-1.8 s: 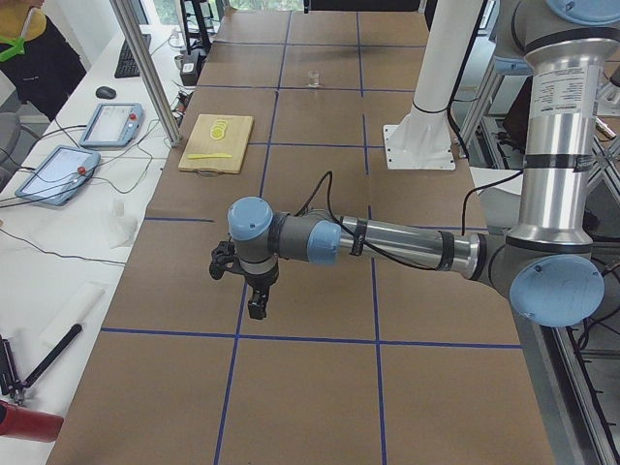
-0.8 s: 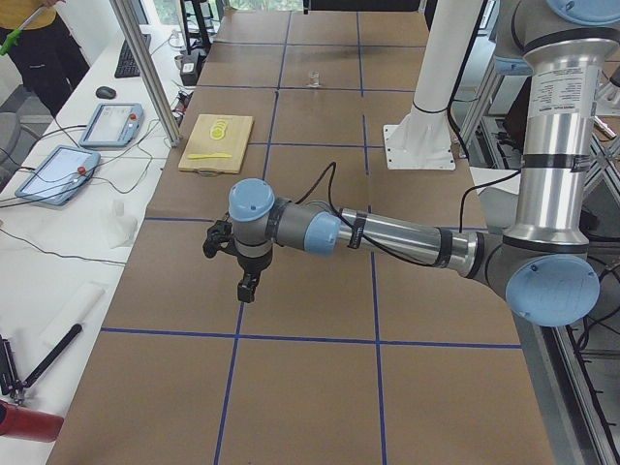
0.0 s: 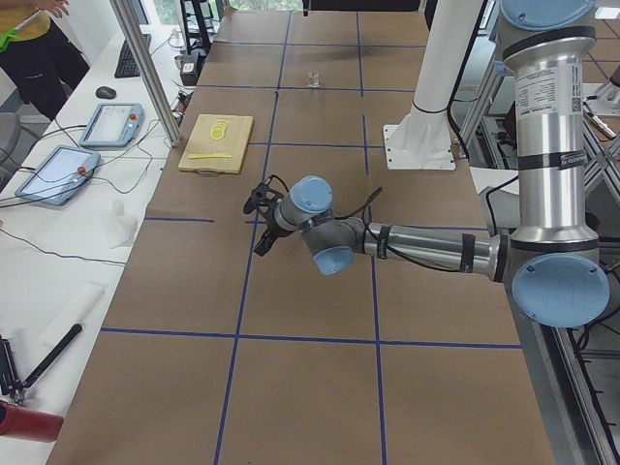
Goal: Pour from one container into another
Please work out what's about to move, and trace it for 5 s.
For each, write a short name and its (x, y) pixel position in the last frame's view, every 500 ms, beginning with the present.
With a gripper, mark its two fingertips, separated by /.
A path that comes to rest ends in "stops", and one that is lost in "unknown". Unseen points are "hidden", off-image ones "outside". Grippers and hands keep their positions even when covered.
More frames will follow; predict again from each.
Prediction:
robot's left gripper: (259, 247)/(275, 223) (282, 214)/(292, 189) (293, 212)/(300, 190) (301, 216)/(305, 193) (305, 226)/(308, 204) (305, 229)/(308, 208) (304, 233)/(307, 213) (303, 236)/(306, 218) (302, 235)/(305, 221) (303, 233)/(304, 222) (305, 228)/(305, 223)

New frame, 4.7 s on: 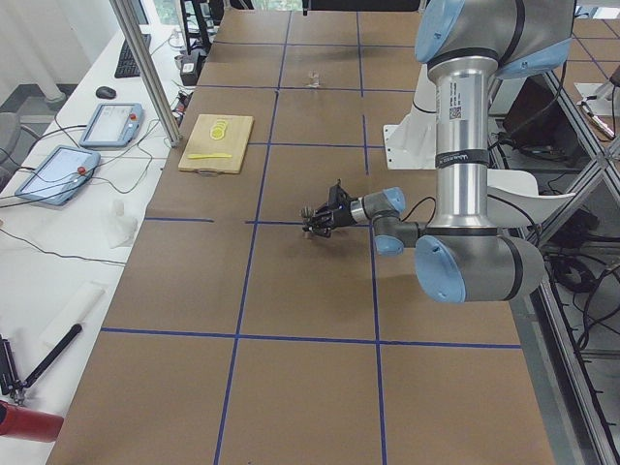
steel jigger: (307, 221) (307, 217) (307, 212) (306, 209) (305, 206) (304, 203) (303, 192) (304, 162) (305, 133) (306, 125) (306, 119)
robot's left gripper: (303, 230)/(305, 223) (305, 225)/(306, 220) (305, 217)/(306, 212) (303, 216)/(304, 211) (301, 224)/(302, 219) (300, 217)/(301, 212) (299, 199)/(301, 194) (297, 168)/(300, 164) (300, 133)/(302, 131) (303, 127)/(305, 125) (300, 122)/(303, 120)
robot's right gripper: (307, 21)/(306, 14) (306, 21)/(306, 14) (305, 20)/(304, 13) (303, 20)/(302, 13) (303, 19)/(302, 12) (303, 18)/(301, 12) (303, 18)/(301, 11) (304, 23)/(302, 16) (305, 37)/(303, 30) (311, 53)/(309, 46) (317, 66)/(317, 59)

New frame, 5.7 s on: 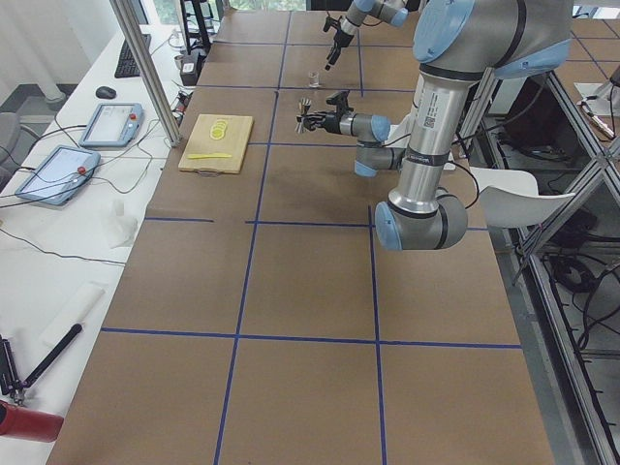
robot's right gripper: (327, 73)/(329, 64) (328, 74)/(329, 65) (323, 75)/(323, 66) (319, 78)/(319, 69) (318, 83)/(319, 73) (319, 86)/(319, 76) (318, 90)/(318, 80) (315, 89)/(315, 79) stops

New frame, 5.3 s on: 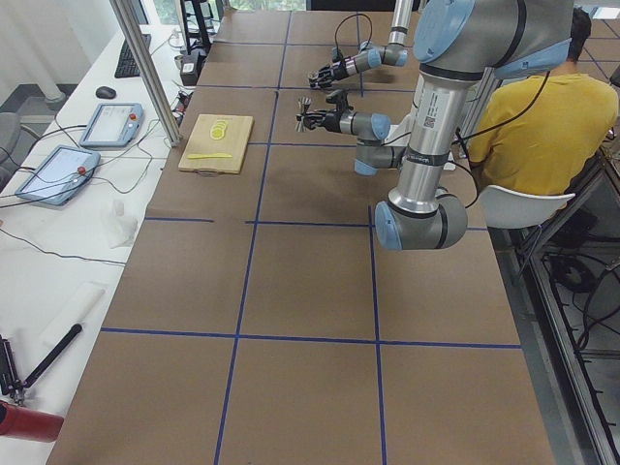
robot's left gripper: (297, 119)/(300, 117) (297, 119)/(301, 117) (298, 121)/(301, 119) (303, 120)/(307, 119) (308, 121)/(311, 120) stops

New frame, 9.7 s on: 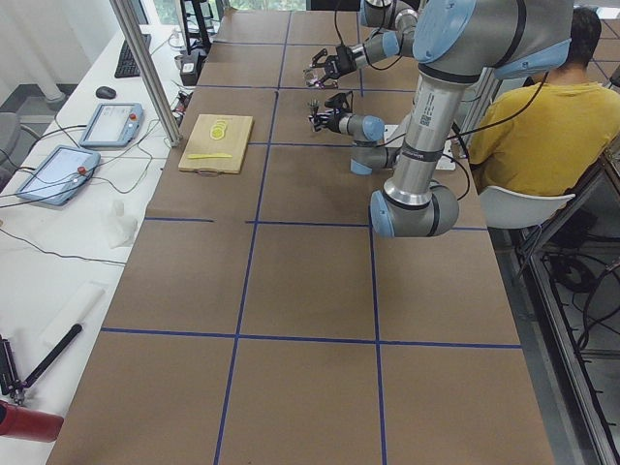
steel jigger: (314, 114) (314, 114) (314, 114) (311, 118) (309, 123) (307, 138) (307, 182) (306, 224) (309, 228) (312, 232) (314, 235)
robot's left gripper: (310, 120)/(314, 117) (310, 119)/(314, 117) (310, 118)/(314, 116) (309, 116)/(313, 114) (306, 118)/(310, 115) (302, 141)/(305, 138) (300, 192)/(303, 188) (300, 230)/(302, 226) (304, 237)/(307, 233) (308, 239)/(310, 234) (311, 241)/(313, 236)

